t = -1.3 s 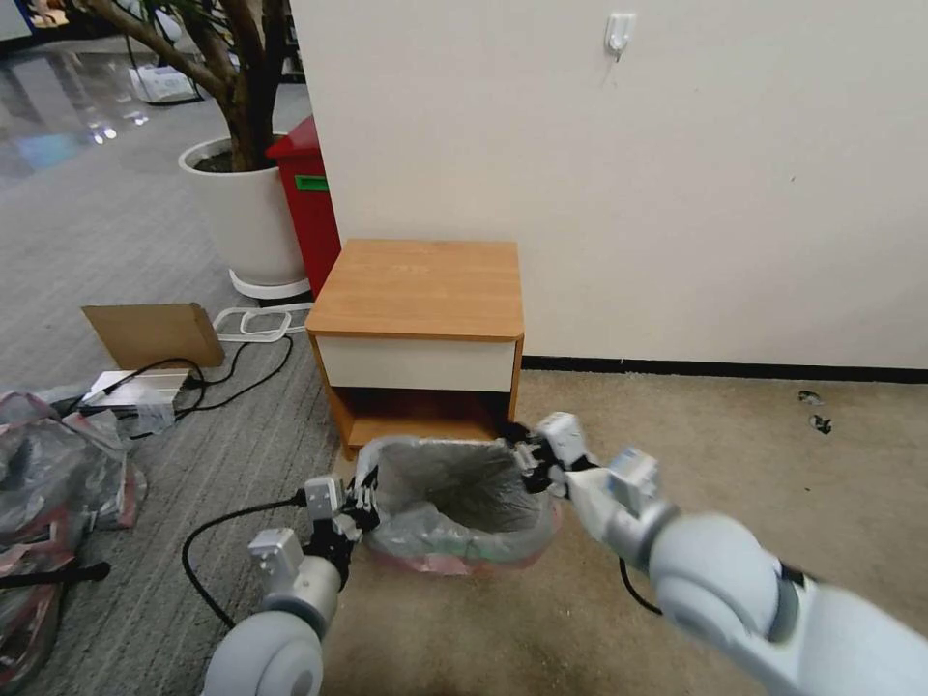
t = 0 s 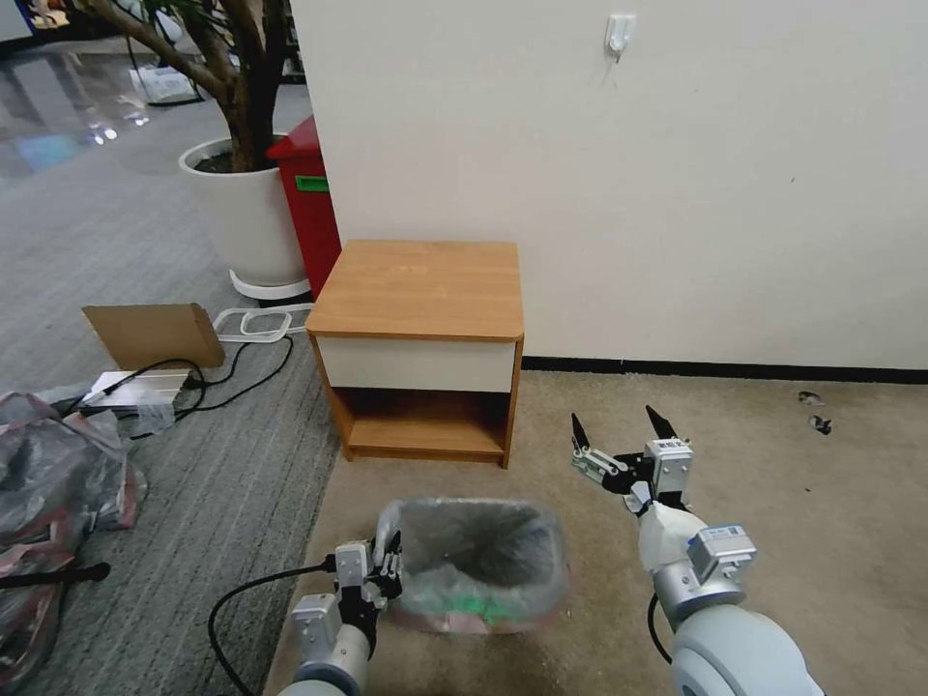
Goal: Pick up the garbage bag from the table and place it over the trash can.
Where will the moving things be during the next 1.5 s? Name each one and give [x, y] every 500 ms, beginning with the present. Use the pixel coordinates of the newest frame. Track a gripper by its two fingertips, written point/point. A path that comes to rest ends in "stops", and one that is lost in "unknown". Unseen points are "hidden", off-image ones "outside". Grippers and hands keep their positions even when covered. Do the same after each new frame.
robot's left gripper: [383, 538]/[399, 536] [341, 528]/[394, 523] [233, 470]/[311, 479] [223, 473]/[305, 485]
robot's right gripper: [648, 410]/[575, 417] [649, 418]/[577, 422] [691, 451]/[619, 449] [718, 469]/[643, 462]

